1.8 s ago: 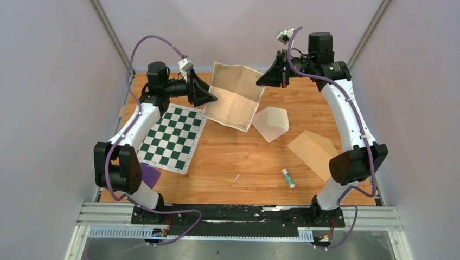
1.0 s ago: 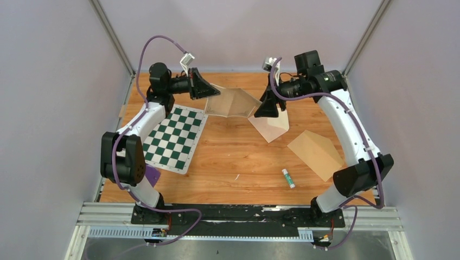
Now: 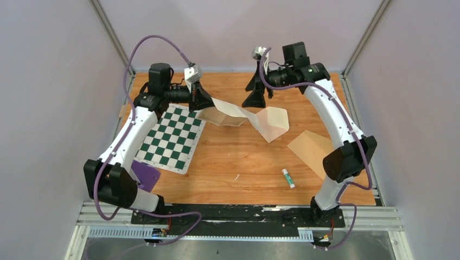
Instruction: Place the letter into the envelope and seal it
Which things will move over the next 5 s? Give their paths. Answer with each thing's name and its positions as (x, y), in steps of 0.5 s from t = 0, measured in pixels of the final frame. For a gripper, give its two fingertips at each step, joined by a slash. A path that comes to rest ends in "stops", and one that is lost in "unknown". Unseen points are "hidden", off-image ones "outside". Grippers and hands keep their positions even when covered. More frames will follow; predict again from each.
cream paper letter: (226, 114) (230, 119) (220, 120) (217, 116) (222, 111) (225, 107) (226, 106) (226, 110) (228, 112) (231, 111) (230, 108)
robot's left gripper: (218, 104)/(218, 104) (218, 103)/(218, 103) (218, 103)/(218, 103) (215, 99)/(215, 99) (217, 94)/(217, 94) (213, 98)/(217, 101) (213, 107)/(214, 107) (215, 110)/(215, 110) (217, 110)/(217, 110) (221, 104)/(221, 104) (214, 93)/(216, 101)
robot's right gripper: (242, 105)/(245, 90) (241, 119)/(241, 105) (240, 116)/(240, 107) (240, 113)/(241, 96) (235, 103)/(240, 88) (239, 92)/(239, 91) (241, 90)/(241, 89) (244, 90)/(247, 75) (248, 103)/(250, 91) (241, 111)/(240, 102) (241, 107)/(241, 107)

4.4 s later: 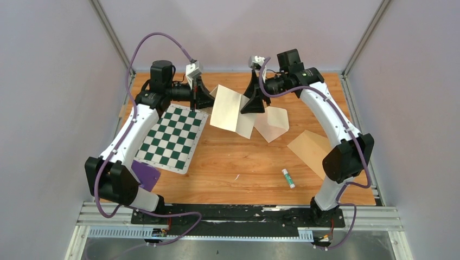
cream paper letter: (231, 111) (229, 108) (236, 104) (233, 98) (235, 105) (235, 103) (232, 104) (233, 110) stops
robot's left gripper: (221, 104)/(221, 104) (219, 97)/(220, 104) (193, 72)/(202, 87) (221, 96)/(227, 111) (227, 102)/(228, 106) (229, 104)/(229, 104) (226, 106)/(226, 106) (225, 111)/(225, 111) (225, 105)/(227, 114) (228, 110)/(228, 110) (227, 115)/(227, 115)
robot's right gripper: (241, 111)/(240, 101) (241, 107)/(241, 106) (240, 105)/(240, 104) (235, 98)/(235, 97) (233, 99)/(233, 98) (234, 99)/(234, 96) (247, 105)/(249, 86) (236, 104)/(237, 93) (235, 102)/(235, 101) (236, 105)/(236, 102) (291, 116)/(301, 111)

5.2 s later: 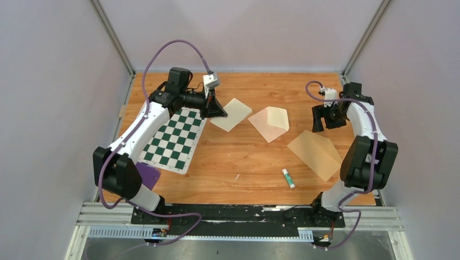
cream paper letter: (231, 115) (229, 114) (227, 115) (208, 102) (203, 99) (210, 100) (220, 82) (220, 78) (219, 78) (226, 86) (254, 129)
tan envelope: (316, 154) (316, 154) (315, 111) (246, 120) (240, 144) (236, 152) stops
robot's left gripper: (227, 115)/(227, 115) (225, 113)/(225, 113) (223, 114)/(223, 114) (206, 102)/(206, 102) (200, 102)/(200, 102) (207, 102)/(207, 102) (215, 82)/(215, 82) (215, 78)/(215, 78) (214, 78)/(214, 78) (209, 84)/(212, 79) (202, 135)/(209, 128)
robot's right gripper: (312, 131)/(326, 128) (323, 142)/(328, 141) (323, 104)/(324, 104) (259, 109)/(260, 110) (251, 133)/(252, 133) (248, 140)/(253, 145) (257, 81)/(264, 83) (233, 85)/(235, 86) (225, 80)/(226, 79) (233, 82)/(233, 82) (258, 132)/(258, 132)

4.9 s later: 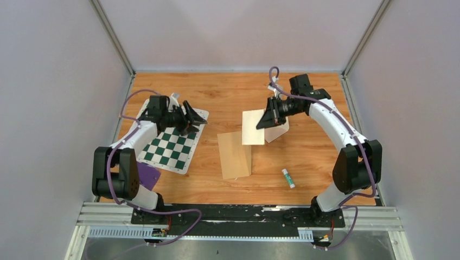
cream paper letter: (254, 127) (252, 140) (252, 145) (253, 149) (250, 153) (251, 154) (254, 144) (252, 155) (251, 154) stops
robot's left gripper: (199, 129)/(206, 121) (210, 154)/(218, 148) (217, 156)/(224, 150) (219, 156)/(226, 149) (221, 156)/(227, 149) (222, 155)/(228, 148) (222, 155)/(229, 148) (222, 155)/(229, 148) (222, 155)/(229, 148) (219, 159)/(225, 153) (222, 163)/(228, 155)
robot's right gripper: (257, 127)/(257, 127) (254, 139)/(255, 140) (256, 147)/(256, 147) (256, 150)/(256, 150) (254, 154)/(255, 155) (254, 154)/(255, 154) (257, 143)/(257, 143) (257, 155)/(257, 155) (254, 154)/(255, 155) (256, 154)/(256, 154) (250, 156)/(251, 156)

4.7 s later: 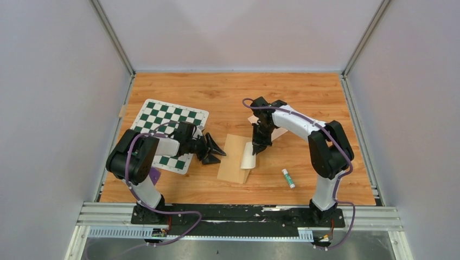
tan envelope: (236, 159) (240, 161) (243, 162) (244, 161) (246, 160) (247, 160) stops
robot's left gripper: (220, 162)/(225, 155) (223, 163)/(229, 155) (226, 159)/(232, 151) (225, 158)/(231, 152) (221, 160)/(229, 153) (228, 158)/(232, 153) (226, 156)/(229, 151) (229, 154)/(230, 151) stops

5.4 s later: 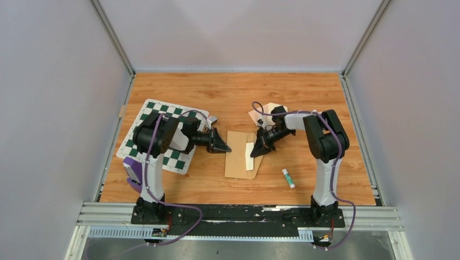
green and white glue stick: (288, 178) (288, 178) (288, 178) (288, 178) (288, 178) (288, 178) (288, 178) (288, 178) (289, 179) (287, 169) (285, 149)
robot's left gripper: (231, 152)/(231, 151) (228, 152)/(230, 150) (226, 153)/(226, 153) (226, 153)/(226, 152) (227, 151)/(229, 149) (215, 149)/(222, 144) (200, 106)/(213, 107) (197, 101)/(212, 101) (186, 98)/(203, 99) (183, 97)/(200, 97) (202, 83)/(215, 86)
robot's right gripper: (251, 157)/(251, 157) (249, 156)/(250, 156) (248, 155)/(248, 156) (244, 155)/(245, 155) (244, 157)/(246, 158) (256, 138)/(265, 140) (289, 139)/(307, 138) (283, 159)/(290, 155) (280, 173)/(286, 167) (283, 175)/(285, 173) (270, 108)/(273, 106)

